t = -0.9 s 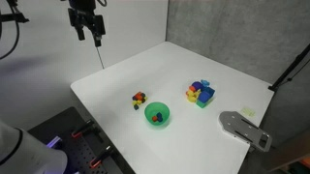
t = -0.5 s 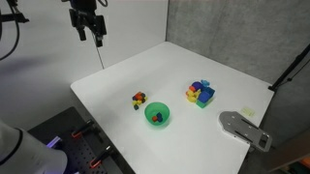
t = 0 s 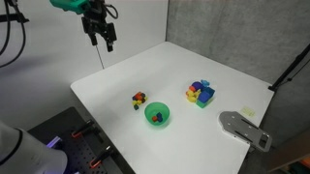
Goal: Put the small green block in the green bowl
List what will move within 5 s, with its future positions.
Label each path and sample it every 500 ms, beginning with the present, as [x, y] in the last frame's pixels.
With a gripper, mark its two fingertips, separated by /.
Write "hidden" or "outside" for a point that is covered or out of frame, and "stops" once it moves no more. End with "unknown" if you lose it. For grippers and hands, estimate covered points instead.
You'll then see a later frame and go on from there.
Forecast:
gripper: [110, 52]/[96, 46] [120, 67]/[107, 61] [128, 83]/[115, 77] [134, 95]/[122, 88] [136, 104]/[125, 97] [136, 107]/[125, 100] [138, 112]/[128, 105] [139, 114]/[130, 107] [141, 112]/[131, 106] [140, 110]/[133, 106] [140, 108]/[137, 106]

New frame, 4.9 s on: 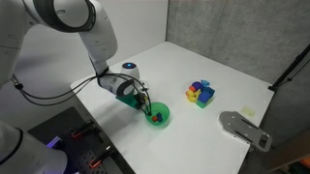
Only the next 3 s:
small dark green block: hidden hidden [151, 103] [156, 117] stops
gripper: [139, 108]/[136, 107] [145, 102]/[142, 101] [154, 104]/[150, 102] [159, 110]/[154, 106] [155, 105]/[145, 97] [148, 89]/[137, 80] [141, 73]/[130, 64]

